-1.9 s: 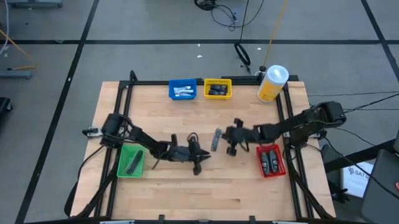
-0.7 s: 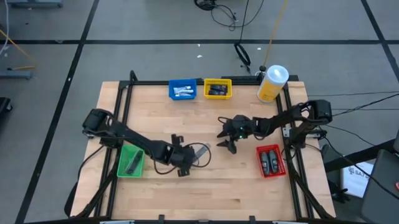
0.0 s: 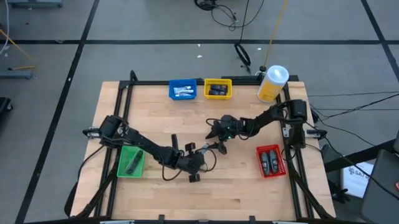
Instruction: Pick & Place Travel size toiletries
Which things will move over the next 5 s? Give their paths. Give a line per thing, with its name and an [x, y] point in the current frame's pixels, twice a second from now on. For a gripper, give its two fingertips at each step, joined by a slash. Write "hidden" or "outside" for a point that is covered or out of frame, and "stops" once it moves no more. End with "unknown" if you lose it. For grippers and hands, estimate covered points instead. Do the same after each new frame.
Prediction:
gray toiletry packet: [199, 152] [200, 153] [203, 155] [204, 156] [205, 157] [207, 160] [208, 162] [209, 163] [210, 162] stops
robot's left gripper: [201, 161]/[202, 164] [199, 160]/[200, 162] [200, 158]/[200, 161] [201, 159]/[202, 161] [201, 159]/[202, 161] [203, 160]/[204, 162] [206, 165]/[206, 168] [209, 164]/[209, 167] [210, 163]/[210, 165] stops
robot's right gripper: [207, 148]/[205, 139] [208, 154]/[205, 146] [211, 162]/[208, 154] [214, 166]/[212, 158] [213, 165]/[211, 158] [213, 163]/[213, 156] [213, 163]/[214, 156] [213, 165]/[213, 157] stops

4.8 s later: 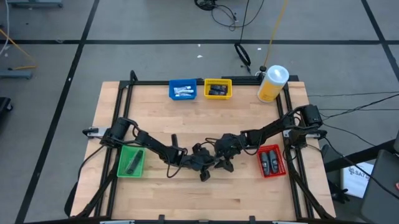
gray toiletry packet: [211, 162] [211, 158] [210, 150] [208, 141] [208, 138] [206, 139] [201, 144] hidden hidden hidden hidden
robot's left gripper: [210, 161]/[210, 163] [212, 164]/[212, 166] [205, 165]/[205, 168] [182, 126]/[184, 128] [201, 126]/[203, 139] [205, 134]/[205, 139] [195, 145]/[195, 145] [150, 166]/[150, 166] [126, 172]/[126, 172] [127, 161]/[127, 161] [125, 163]/[124, 164]
robot's right gripper: [214, 168]/[213, 160] [214, 160]/[214, 160] [216, 141]/[216, 141] [213, 138]/[213, 137] [211, 138]/[211, 138] [211, 138]/[212, 138] [214, 148]/[214, 141] [216, 155]/[215, 145] stops

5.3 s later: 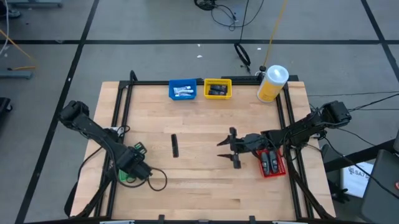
black comb: [175, 146] [175, 146] [175, 146] [175, 146] [175, 146] [175, 146] [175, 146] [180, 149] [193, 158] [199, 161] [201, 162]
robot's left gripper: [123, 160]/[123, 161] [127, 161]/[124, 163] [135, 156]/[130, 162] [150, 141]/[151, 148] [135, 149]/[136, 149] [132, 157]/[132, 157] [151, 150]/[151, 150] [173, 142]/[173, 142] [206, 159]/[206, 159] [200, 154]/[200, 154] [202, 158]/[202, 158]
robot's right gripper: [217, 155]/[216, 146] [217, 156]/[216, 147] [217, 156]/[216, 147] [217, 156]/[216, 147] [217, 156]/[216, 147] [217, 156]/[216, 147] [217, 156]/[216, 147] [217, 156]/[216, 147] [218, 158]/[216, 149] [214, 166]/[212, 156] [207, 164]/[204, 154]

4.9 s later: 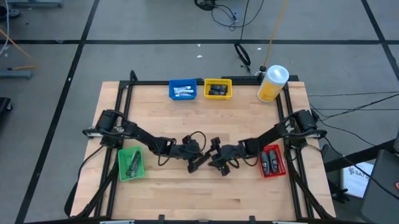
black comb: [200, 162] [203, 162] [204, 164] [206, 168] [207, 169] [205, 167] [203, 167] [208, 169] stops
robot's left gripper: [200, 156]/[200, 156] [204, 161]/[204, 161] [204, 163]/[204, 164] [205, 166]/[205, 166] [205, 166]/[205, 167] [206, 163]/[206, 163] [206, 164]/[206, 164] [207, 168]/[207, 168] [207, 167]/[207, 168] [209, 169]/[209, 169] [209, 165]/[209, 166]
robot's right gripper: [207, 164]/[204, 154] [208, 161]/[205, 152] [209, 163]/[206, 154] [209, 164]/[206, 155] [212, 165]/[208, 157] [210, 165]/[206, 158] [208, 164]/[206, 158] [208, 163]/[206, 158] [208, 165]/[206, 159] [208, 166]/[205, 159] [215, 176]/[213, 169]

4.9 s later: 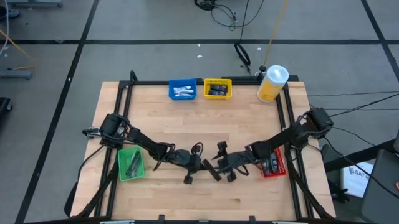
black comb: [211, 170] [209, 167] [207, 173] [205, 179] [205, 167] [206, 164] [205, 170] [206, 171] [209, 170] stops
robot's left gripper: [208, 170]/[208, 170] [208, 160]/[208, 160] [207, 171]/[207, 171] [203, 176]/[203, 176] [203, 155]/[203, 155] [201, 153]/[201, 153] [202, 167]/[202, 167] [203, 173]/[203, 173] [204, 171]/[204, 171] stops
robot's right gripper: [213, 167]/[211, 160] [216, 181]/[214, 175] [217, 169]/[216, 163] [215, 187]/[213, 182] [212, 173]/[212, 169] [210, 178]/[210, 174] [213, 164]/[213, 161] [210, 173]/[210, 165] stops

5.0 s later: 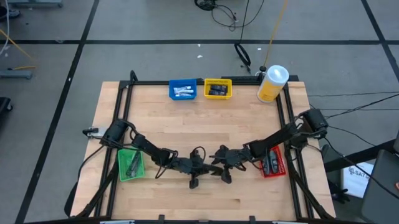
black comb: [212, 169] [214, 168] [216, 168] [217, 168] [220, 173] [224, 178] [224, 178] [222, 176] [218, 175] [218, 171] [217, 170]
robot's left gripper: [205, 171]/[205, 171] [208, 170]/[208, 170] [208, 169]/[208, 169] [209, 170]/[209, 170] [209, 171]/[209, 171] [209, 171]/[209, 171] [210, 171]/[210, 171] [213, 170]/[213, 170] [214, 172]/[214, 175] [212, 168]/[213, 176] [209, 168]/[209, 172]
robot's right gripper: [211, 175]/[211, 165] [214, 173]/[215, 164] [213, 174]/[214, 165] [213, 174]/[214, 165] [211, 177]/[211, 169] [215, 181]/[213, 172] [221, 181]/[220, 172] [221, 177]/[221, 172] [218, 174]/[218, 172] [218, 173]/[217, 171] [215, 170]/[215, 169]

